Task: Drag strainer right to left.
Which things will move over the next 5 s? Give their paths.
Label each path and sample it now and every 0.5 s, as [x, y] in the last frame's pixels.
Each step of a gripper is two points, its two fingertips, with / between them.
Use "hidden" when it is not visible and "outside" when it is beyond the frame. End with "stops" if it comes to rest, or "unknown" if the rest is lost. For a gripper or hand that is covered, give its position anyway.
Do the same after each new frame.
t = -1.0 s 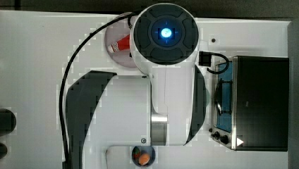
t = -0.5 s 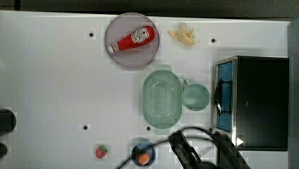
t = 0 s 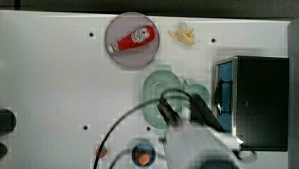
green oval strainer: [162, 99] [162, 99] [162, 99] [162, 99] [160, 99] [154, 98] [133, 100] [121, 104] [109, 102] [94, 99] [80, 96]
gripper: [184, 135]/[166, 109] [163, 129]/[155, 109] [163, 108]/[160, 88] [158, 114]/[157, 95] [150, 111]/[147, 92] [140, 110]/[140, 92] [120, 113]/[119, 94] [108, 118]/[106, 99] [96, 112]/[95, 93] [81, 105]/[81, 86] [64, 106]/[64, 87]

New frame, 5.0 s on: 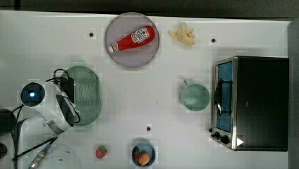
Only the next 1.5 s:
green oval strainer: [81, 96] [66, 103] stops
gripper: [65, 106]/[65, 87] [55, 115]/[55, 96] [58, 119]/[59, 99] [57, 118]/[50, 92]

